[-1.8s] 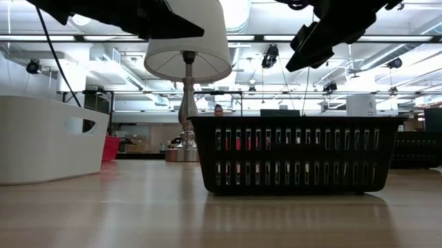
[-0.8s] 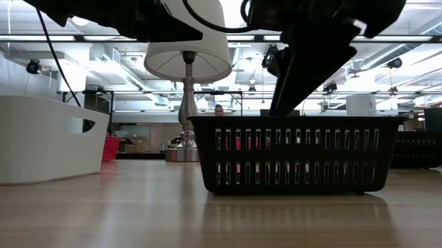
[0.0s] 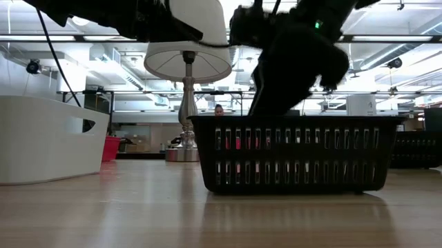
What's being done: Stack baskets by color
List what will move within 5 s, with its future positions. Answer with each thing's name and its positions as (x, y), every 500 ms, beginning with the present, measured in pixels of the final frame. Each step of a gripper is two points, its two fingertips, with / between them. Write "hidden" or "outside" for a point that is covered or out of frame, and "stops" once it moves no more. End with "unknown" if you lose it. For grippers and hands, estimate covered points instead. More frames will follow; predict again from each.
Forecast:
black slotted basket: (296, 155) (298, 155) (298, 123) (314, 89) (346, 84) (376, 89) (387, 94) (392, 110) (398, 125) (401, 132) (401, 132)
robot's left gripper: (201, 36)/(201, 36) (202, 35)/(202, 35) (203, 33)/(203, 33) (204, 28)/(204, 28) (204, 27)/(204, 27) (204, 26)/(204, 26) (204, 26)/(204, 26) (204, 26)/(204, 26) (205, 24)/(205, 24) (205, 21)/(205, 21) (205, 20)/(205, 20)
robot's right gripper: (267, 121)/(263, 121) (267, 133)/(266, 133) (283, 97)/(283, 97) (317, 68)/(317, 68) (354, 68)/(354, 68) (380, 75)/(380, 75) (394, 81)/(395, 81) (401, 91)/(402, 91) (397, 92)/(411, 92) (398, 87)/(408, 87) (395, 93)/(396, 93)

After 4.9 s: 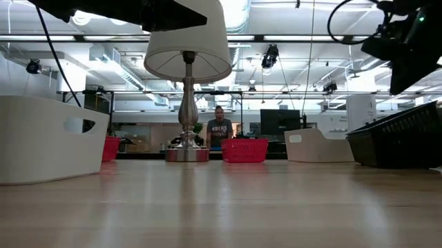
black slotted basket: (401, 132) (401, 132) (399, 146) stops
robot's left gripper: (205, 21)/(205, 21) (206, 17)/(206, 17) (206, 15)/(206, 15) (206, 14)/(206, 14) (206, 14)/(206, 14) outside (225, 4)/(225, 4) (254, 4)/(254, 4) (258, 7)/(258, 7) (258, 10)/(258, 10) (258, 15)/(258, 15)
robot's right gripper: (396, 89)/(396, 89) (408, 104)/(408, 104) (412, 109)/(412, 109) (410, 100)/(410, 100) (337, 78)/(337, 78) (322, 48)/(322, 48) (321, 57)/(321, 57) (334, 18)/(334, 18) (341, 26)/(341, 27) (338, 26)/(335, 33) (336, 44)/(334, 50)

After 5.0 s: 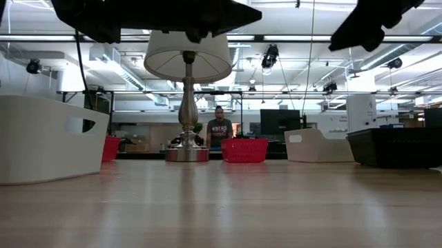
white plastic bin with handles: hidden hidden hidden hidden (439, 140) (437, 139) (435, 138) (432, 138) (421, 129) (404, 93) (349, 85)
robot's left gripper: (258, 15)/(258, 15) (252, 12)/(252, 12) (251, 14)/(251, 14) (251, 13)/(251, 13) (251, 12)/(251, 12) (251, 10)/(251, 10) (251, 5)/(251, 5) (251, 3)/(251, 3) (251, 3)/(251, 3) (249, 1)/(249, 1) outside
robot's right gripper: (336, 44)/(334, 50) (413, 39)/(401, 50) outside outside outside (436, 74)/(435, 74) outside outside outside outside (386, 27)/(386, 27)

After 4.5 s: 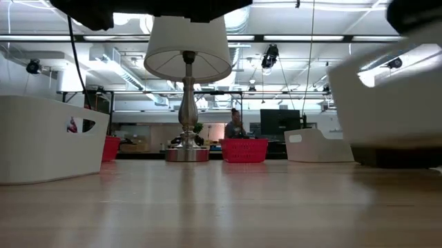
white plastic bin with handles: (404, 93) (349, 85) (294, 77) (316, 96) (324, 114) (327, 121) (329, 131) (331, 139) stops
robot's left gripper: (249, 1)/(249, 1) outside outside outside outside outside outside outside outside outside outside
robot's right gripper: outside (386, 27)/(386, 27) (304, 66)/(304, 66) (328, 87)/(328, 87) (338, 103)/(338, 103) (337, 106)/(337, 106) (343, 117)/(343, 117) (339, 115)/(334, 115) (324, 99)/(323, 100) (307, 87)/(307, 87) (306, 77)/(306, 77)

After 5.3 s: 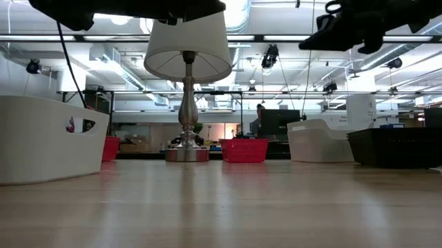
red slotted basket: (244, 150) (244, 150) (244, 150) (244, 150) (244, 150) (240, 150) (236, 148) (221, 123) (174, 85) (125, 87) (105, 83)
robot's left gripper: (223, 7)/(223, 7) (237, 32)/(237, 32) (252, 85)/(252, 85) (254, 124)/(256, 125) (250, 138)/(257, 142) (250, 141)/(257, 144) (247, 151)/(250, 152) (237, 125)/(237, 126) (175, 82)/(175, 82) (122, 90)/(122, 90) (116, 79)/(116, 79)
robot's right gripper: (304, 47)/(304, 47) (316, 23)/(316, 23) (318, 26)/(318, 26) (319, 29)/(319, 29) stops

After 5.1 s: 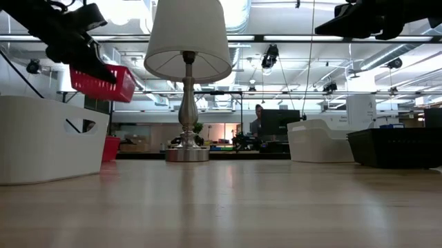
red slotted basket: (102, 82) (97, 90) (92, 93) (89, 96) (87, 102) (84, 108) (82, 112) (82, 112) (82, 112) (92, 103) (102, 94)
robot's left gripper: (116, 80)/(116, 80) (114, 95)/(114, 95) (116, 87)/(116, 87) (112, 97)/(112, 97) (104, 105)/(105, 106) (104, 115)/(105, 117) (104, 111)/(105, 113) (104, 111)/(105, 113) (104, 112)/(105, 114) (111, 110)/(112, 111) (113, 93)/(110, 95)

